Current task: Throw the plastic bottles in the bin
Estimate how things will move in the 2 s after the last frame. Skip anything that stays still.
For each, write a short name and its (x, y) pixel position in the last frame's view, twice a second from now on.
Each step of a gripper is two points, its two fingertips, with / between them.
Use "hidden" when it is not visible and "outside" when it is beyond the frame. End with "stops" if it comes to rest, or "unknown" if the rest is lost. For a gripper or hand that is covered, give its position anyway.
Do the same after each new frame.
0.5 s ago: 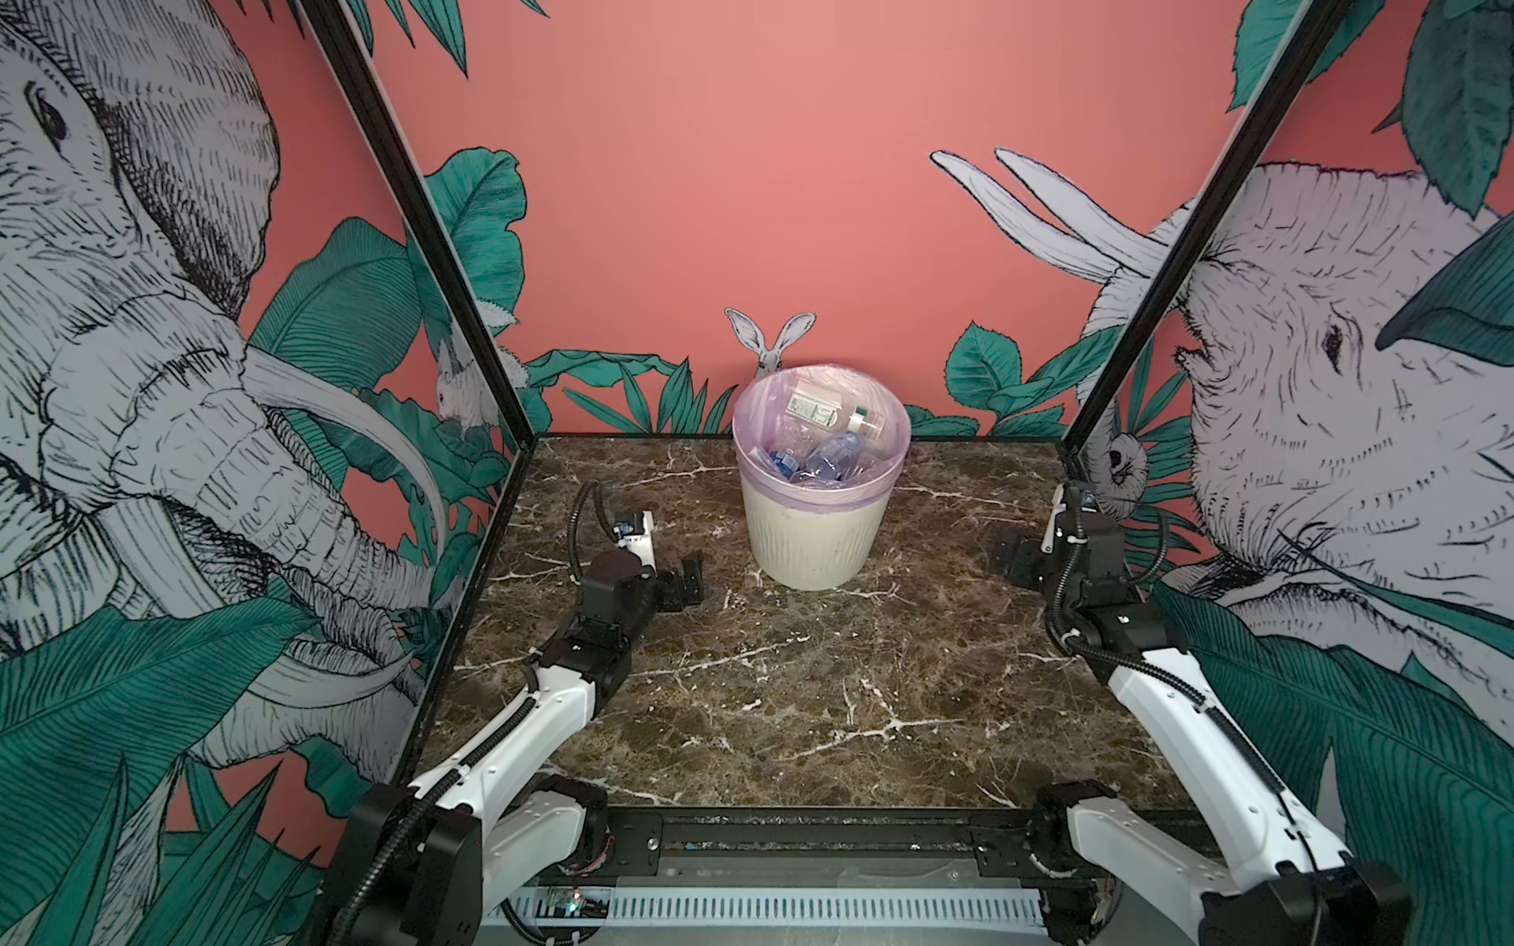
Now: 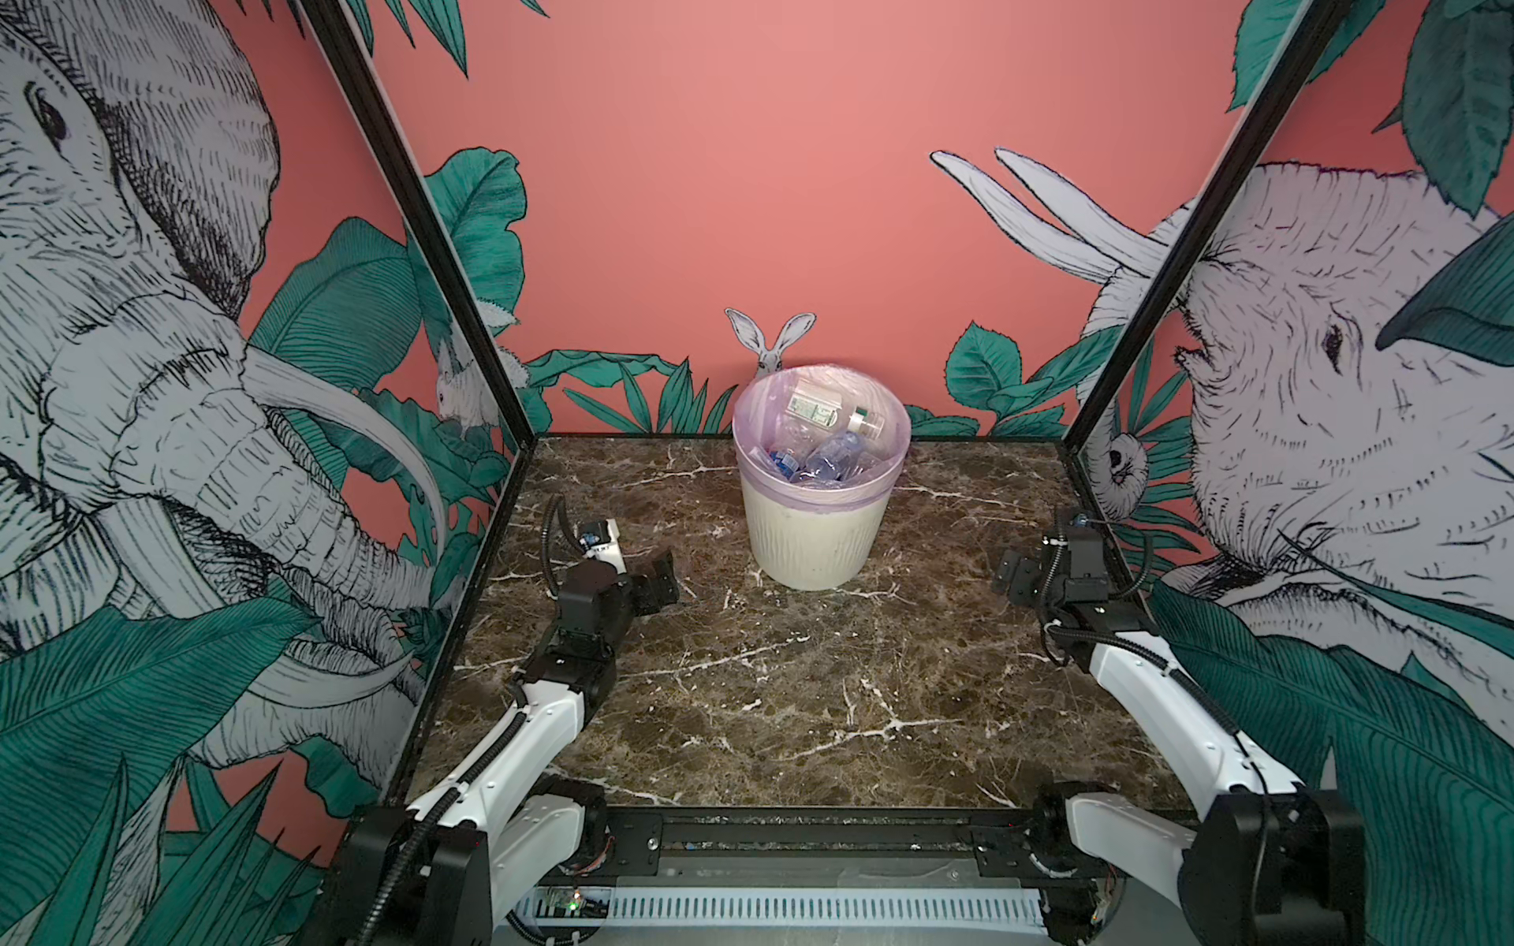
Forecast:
robot's left gripper: (611, 562)/(666, 551) (584, 548)/(644, 542) (577, 559)/(635, 559) (592, 555)/(646, 559) (593, 544)/(648, 549)
robot's right gripper: (1006, 560)/(1067, 578) (1007, 559)/(1069, 574) (994, 568)/(1055, 573) (975, 566)/(1034, 565) (979, 561)/(1038, 563)

